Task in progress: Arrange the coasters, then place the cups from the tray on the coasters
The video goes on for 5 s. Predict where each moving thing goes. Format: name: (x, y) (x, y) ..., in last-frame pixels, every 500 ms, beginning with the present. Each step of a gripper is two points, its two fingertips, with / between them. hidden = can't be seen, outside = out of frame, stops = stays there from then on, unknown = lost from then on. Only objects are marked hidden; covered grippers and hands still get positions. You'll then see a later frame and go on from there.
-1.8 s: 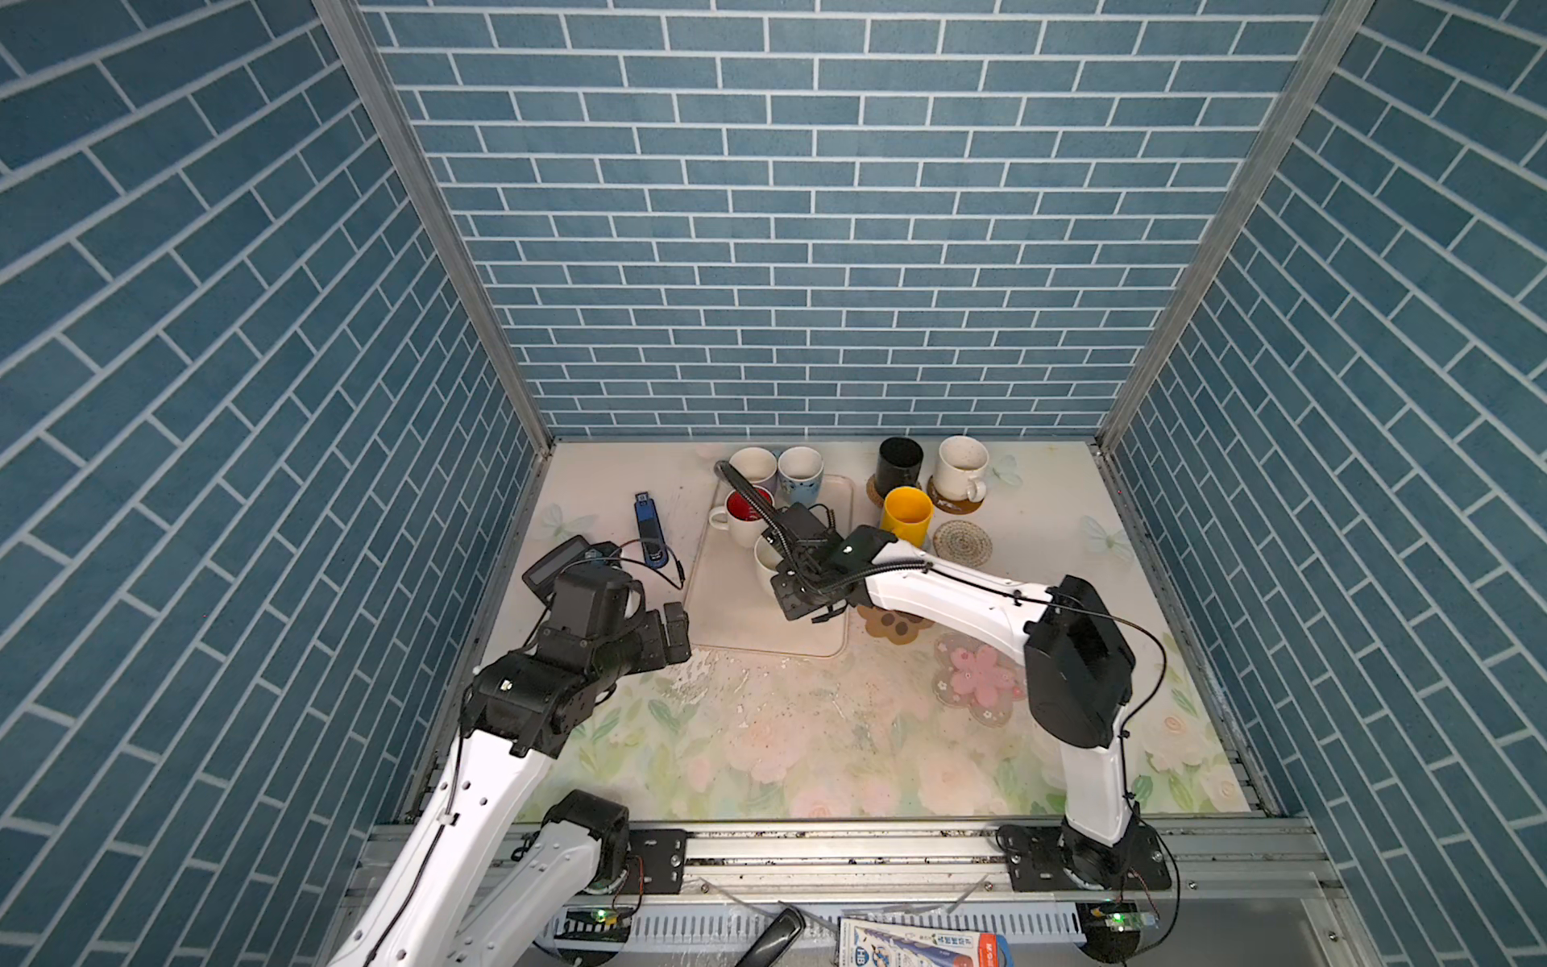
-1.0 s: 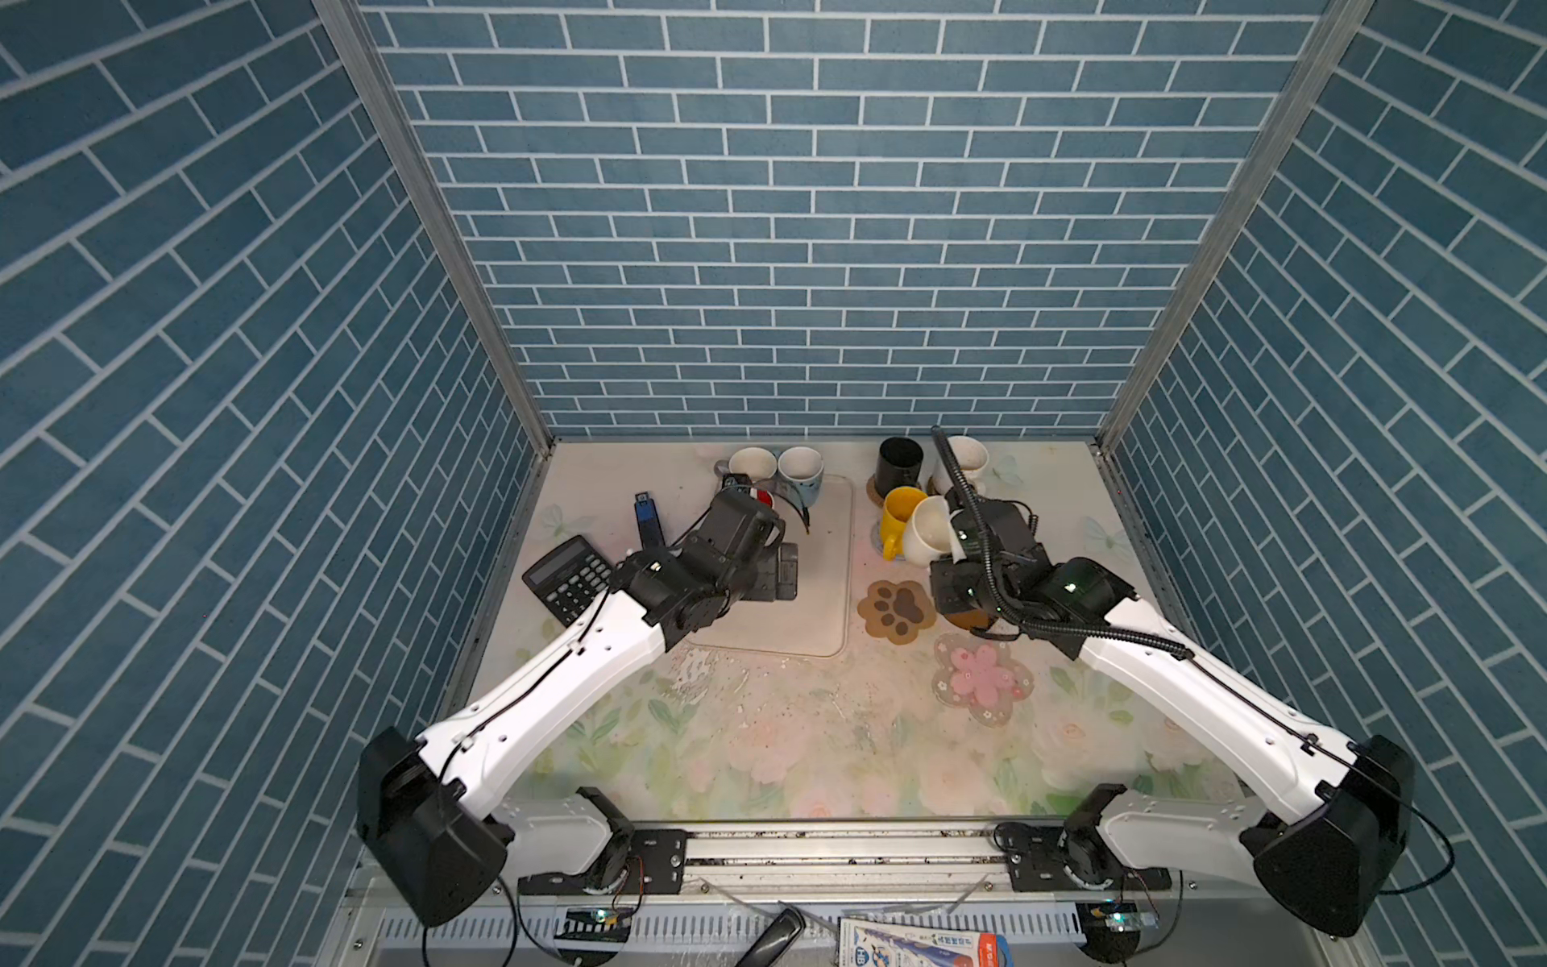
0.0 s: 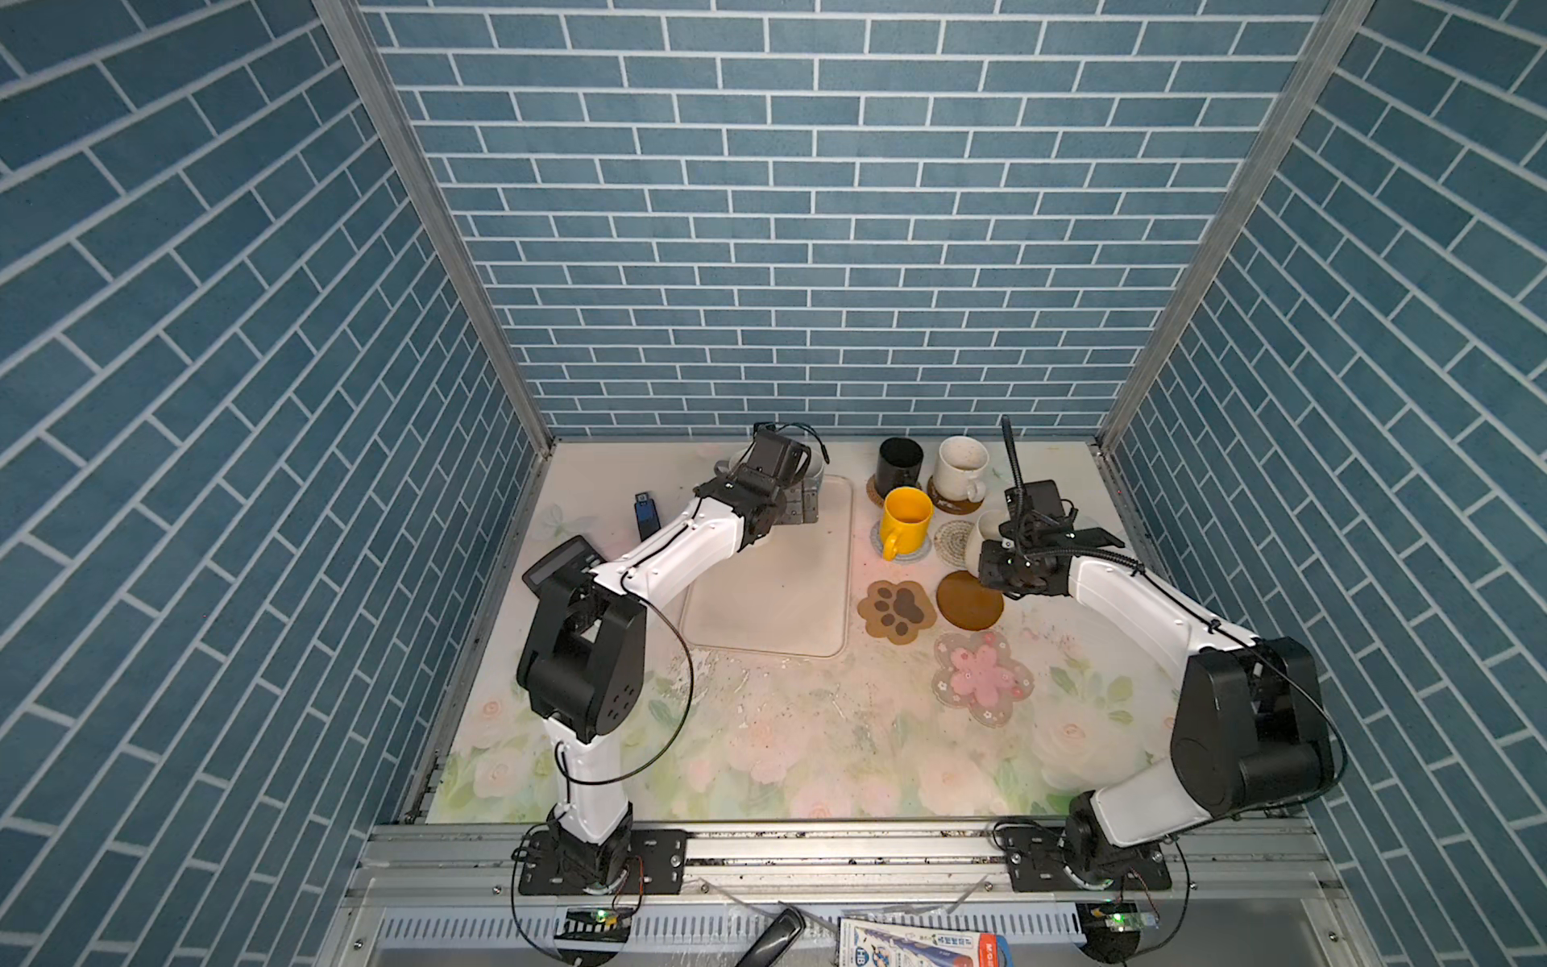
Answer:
robot's left gripper: (748, 498)/(805, 496) (739, 489)/(798, 489) (737, 491)/(795, 491) (737, 491)/(794, 491) (736, 494)/(793, 494) (734, 497)/(791, 497) (714, 509)/(771, 498) (677, 533)/(738, 521) (667, 608)/(710, 598) (668, 597)/(717, 587) (668, 579)/(718, 569)
robot's right gripper: (988, 572)/(996, 573) (981, 548)/(989, 548) (981, 539)/(989, 540) (975, 547)/(982, 548) (968, 544)/(980, 545) (963, 541)/(987, 544) (972, 518)/(1007, 523) (952, 577)/(1007, 582) (888, 631)/(924, 628) (838, 625)/(861, 624) (838, 621)/(842, 621)

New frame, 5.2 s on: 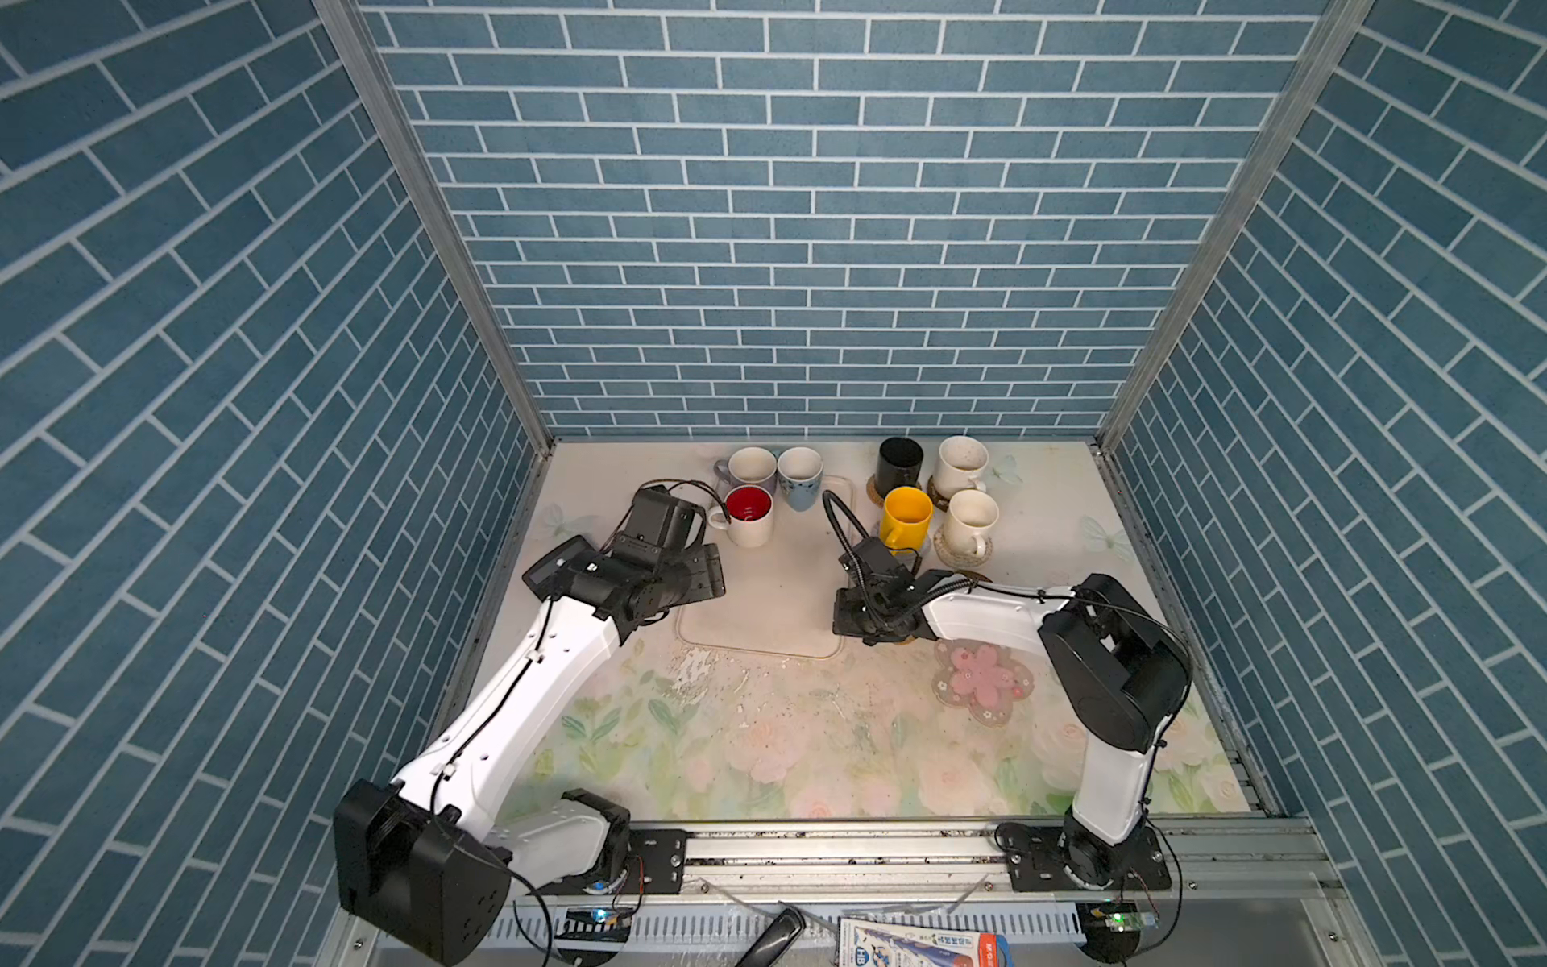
white mug with red interior: (747, 515) (745, 527) (739, 546) (737, 554) (737, 554) (737, 557) (737, 564) (742, 568) (742, 568) (742, 568) hidden
lavender mug: (749, 474) (747, 483) (740, 502) stops
light blue mug: (800, 476) (798, 486) (791, 501) stops
beige rectangular tray: (769, 563) (766, 573) (766, 590) stops
robot's left gripper: (666, 580)/(717, 570) (662, 589)/(712, 578) (676, 577)/(714, 569) (674, 549)/(700, 540) (686, 539)/(702, 533) (695, 555)/(707, 550) (697, 573)/(710, 568) (708, 584)/(722, 580) (708, 588)/(736, 583) (720, 594)/(745, 593) (729, 591)/(739, 591)
robot's right gripper: (840, 622)/(842, 622) (838, 635)/(840, 635) (849, 658)/(851, 658) (842, 666)/(866, 657) (845, 605)/(873, 595) (871, 601)/(926, 588) (879, 596)/(935, 585) stops

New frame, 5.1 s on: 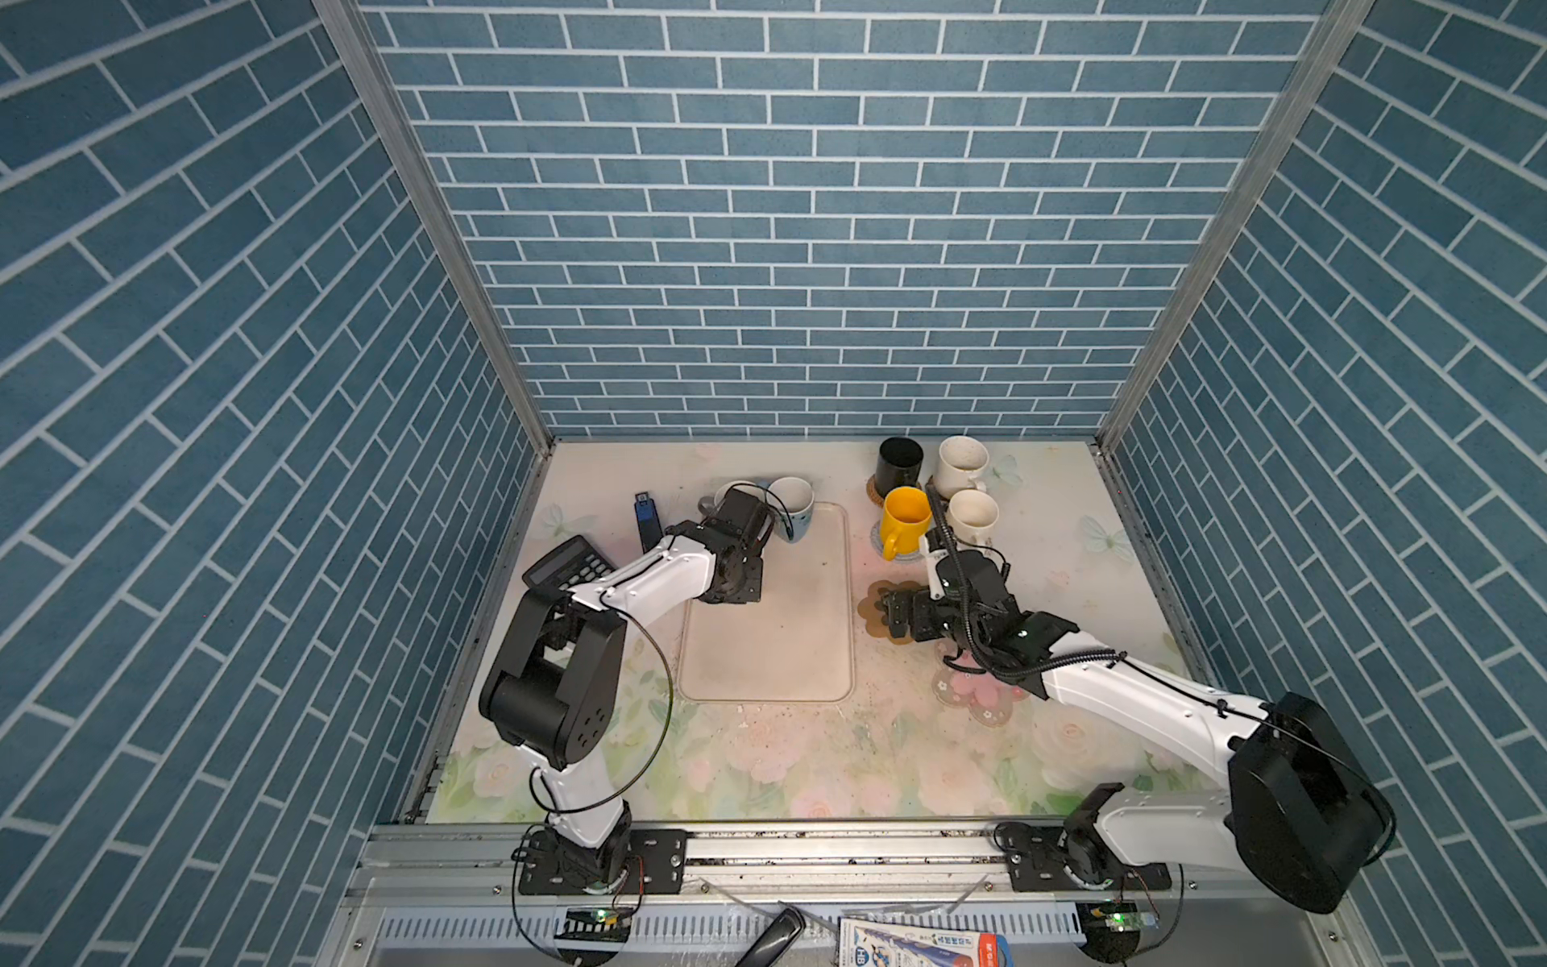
white mug with red interior: hidden hidden hidden hidden hidden (943, 595) (962, 592) stops
robot's left gripper: (730, 589)/(739, 589) (734, 592)/(743, 593) (779, 598)/(788, 600) (836, 601)/(845, 604) (875, 607)/(884, 611) (914, 609)/(922, 614) (941, 606)/(949, 609) (952, 602)/(961, 606) (954, 604)/(963, 608) (953, 597)/(982, 613) (929, 567)/(981, 594)
robot's right gripper: (884, 599)/(940, 590) (892, 595)/(947, 589) (920, 586)/(973, 592) (956, 578)/(1002, 599) (966, 575)/(1009, 600) (995, 577)/(1034, 612) (1009, 574)/(1046, 611) stops

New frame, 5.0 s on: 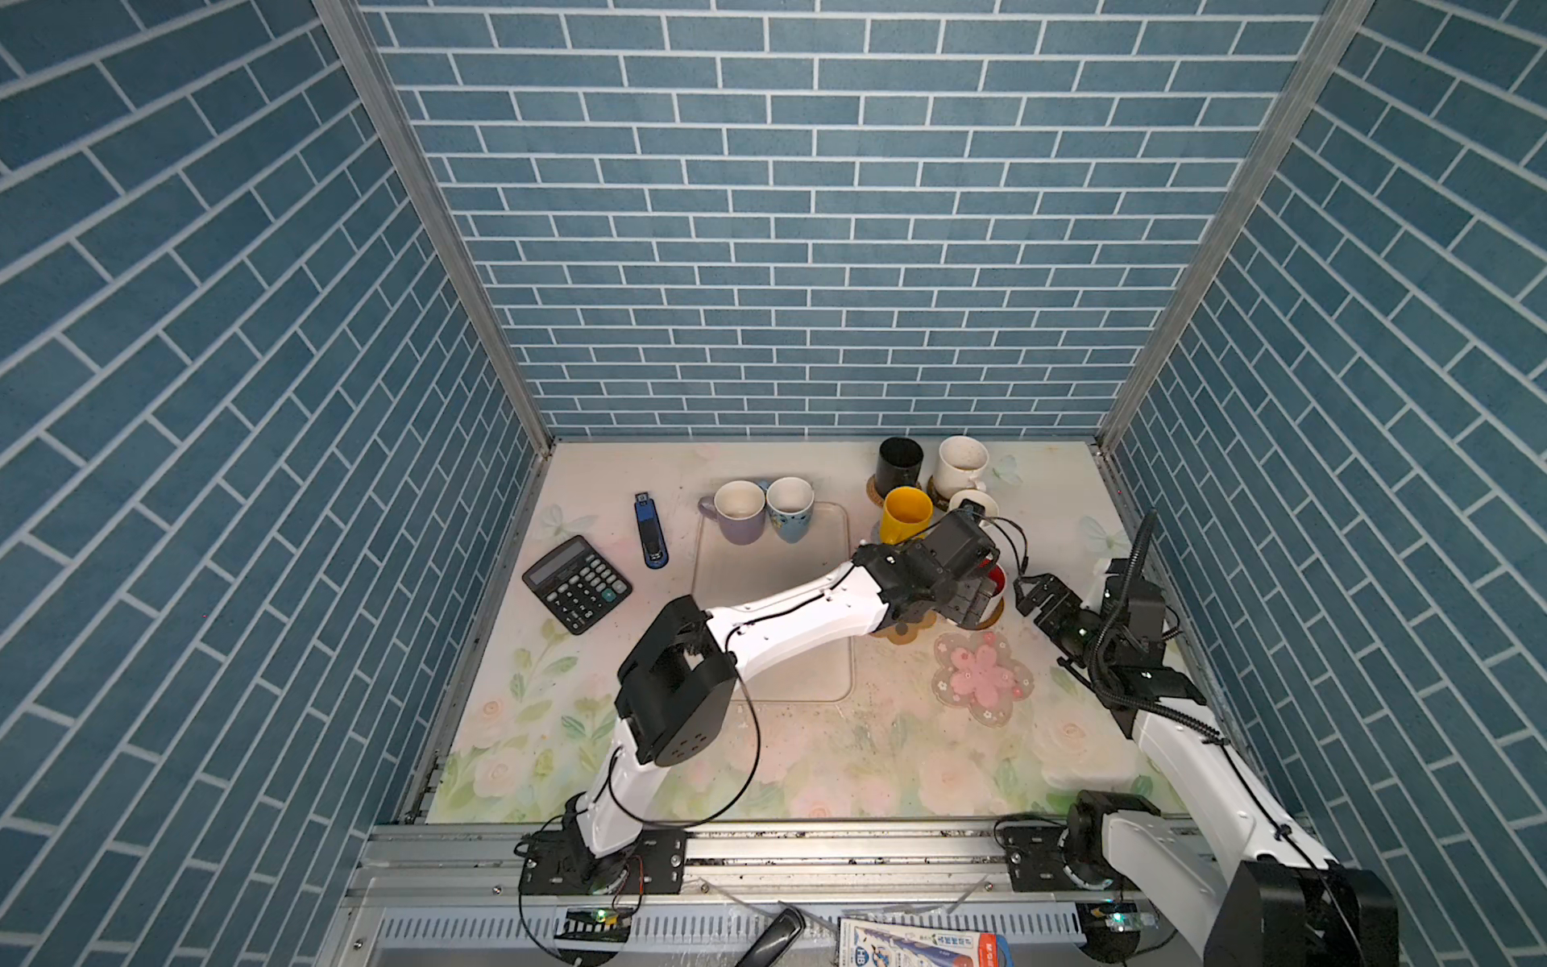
robot's left gripper: (929, 567)/(981, 594) (861, 548)/(920, 573) (732, 584)/(789, 589) (713, 570)/(735, 565) (683, 486)/(716, 471) (688, 494)/(711, 484) (693, 512)/(706, 506) (705, 545)/(718, 540) (700, 545)/(725, 537) (710, 545)/(741, 541) (716, 555)/(742, 553)
robot's right gripper: (1018, 581)/(1056, 618) (979, 576)/(1022, 595) (890, 527)/(934, 527) (849, 499)/(890, 495) (850, 504)/(893, 497) (855, 494)/(898, 487) (861, 500)/(905, 492) (869, 515)/(913, 509) (878, 523)/(923, 518) (873, 526)/(917, 522) (869, 537)/(912, 534)

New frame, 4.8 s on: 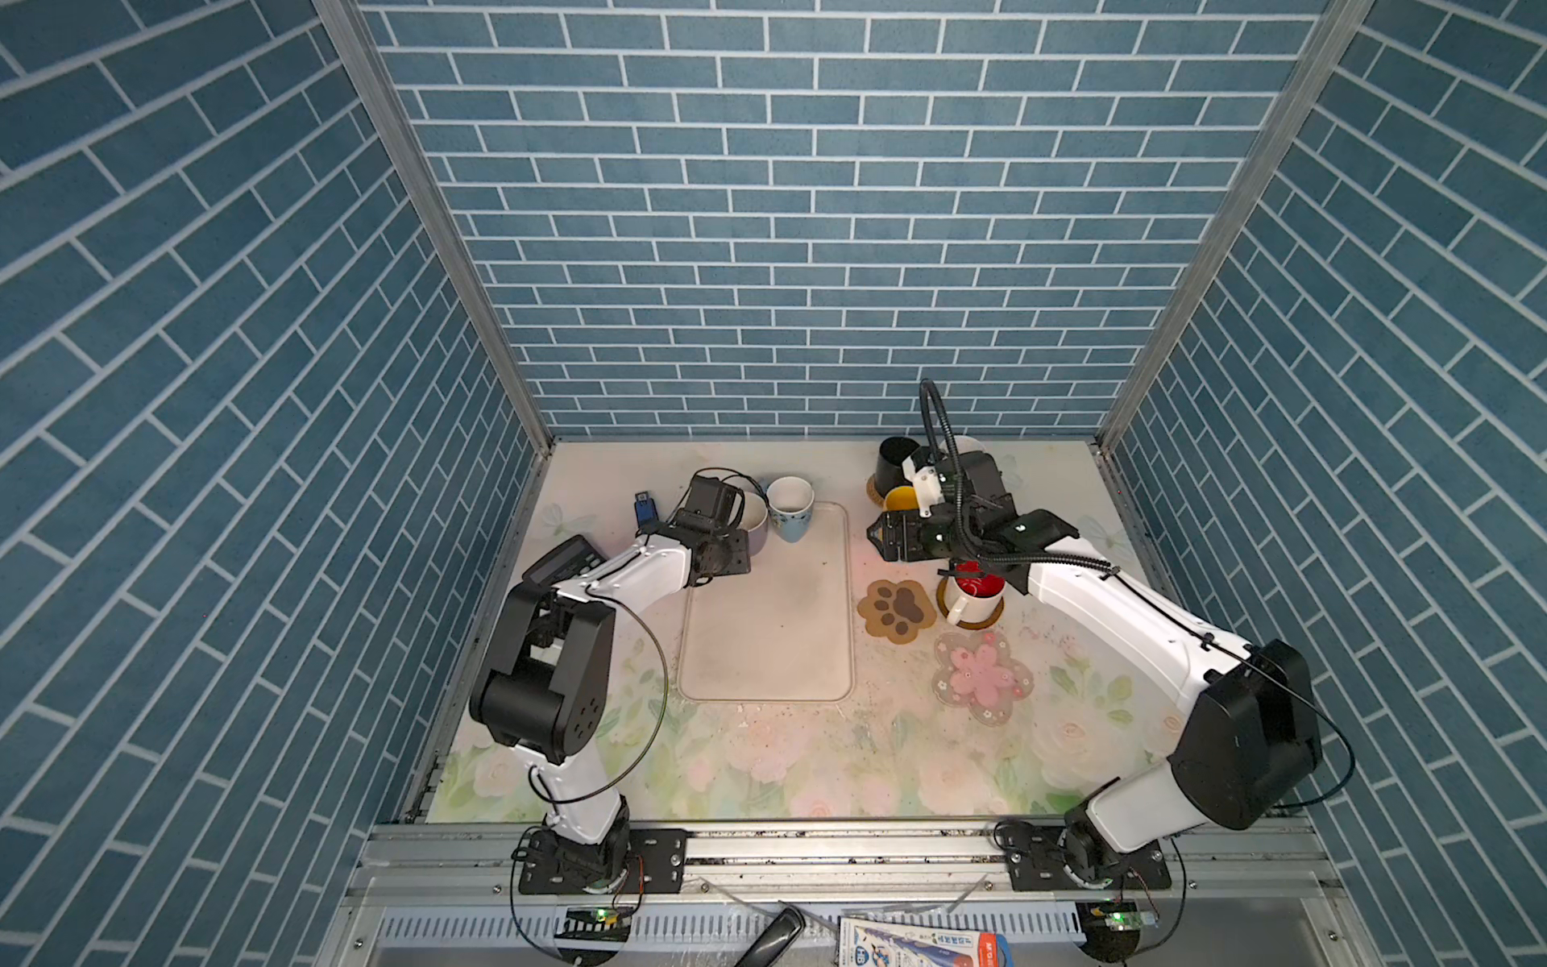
lavender mug: (742, 525) (738, 523) (728, 518) (749, 516) (819, 527) (912, 564) (989, 612) (1002, 639) (1001, 651) stops
robot's left gripper: (715, 557)/(745, 554) (724, 550)/(737, 549) (724, 549)/(732, 549) (737, 543)/(745, 543) (795, 559)/(804, 562) (887, 573)/(895, 578) (953, 627)/(960, 634) (973, 654)/(980, 661) (969, 661)/(975, 668) stops
robot's right gripper: (870, 533)/(913, 529) (868, 542)/(911, 539) (867, 542)/(910, 538) (878, 540)/(929, 537) (935, 537)/(986, 547) (996, 542)/(1041, 567) (1064, 556)/(1090, 600) stops

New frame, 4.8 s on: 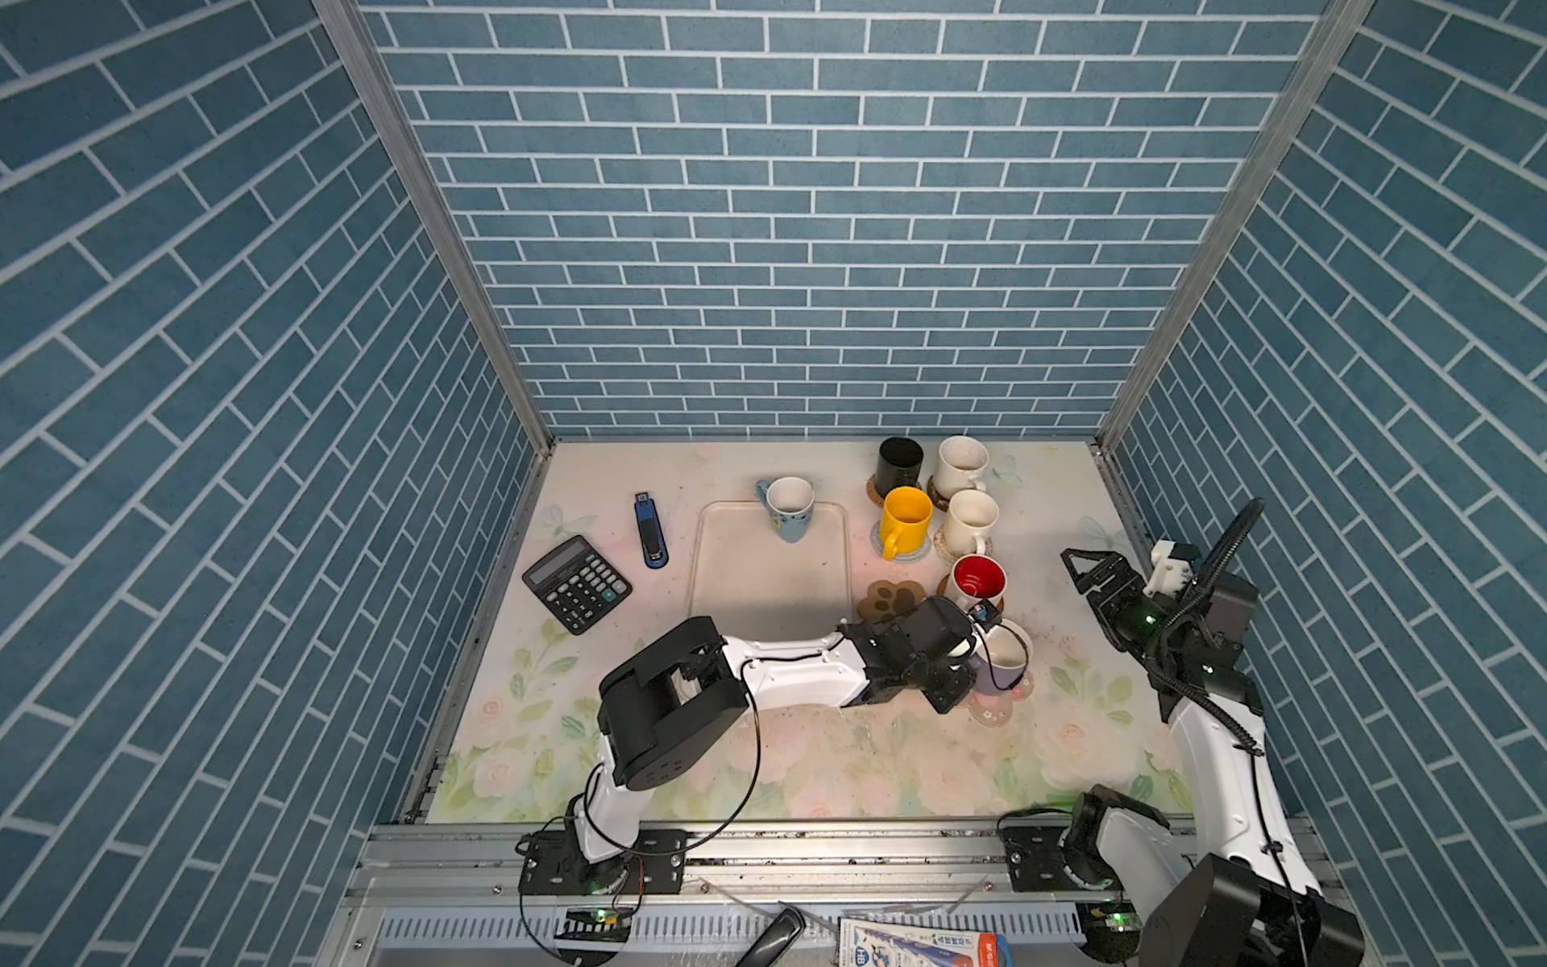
robot's left gripper: (966, 668)/(972, 675) (951, 651)/(976, 681) (925, 601)/(971, 649) (800, 540)/(868, 564) (689, 548)/(752, 538) (680, 540)/(734, 520) (685, 532)/(738, 514) (683, 539)/(737, 523) stops
robot's right gripper: (1067, 553)/(1089, 593) (1066, 554)/(1089, 594) (1032, 566)/(1064, 598) (959, 549)/(1000, 560) (855, 504)/(897, 507) (839, 440)/(846, 442) (819, 450)/(820, 450) (796, 477)/(798, 478) (789, 482)/(791, 483) (780, 491)/(781, 492) (775, 496)/(776, 496)

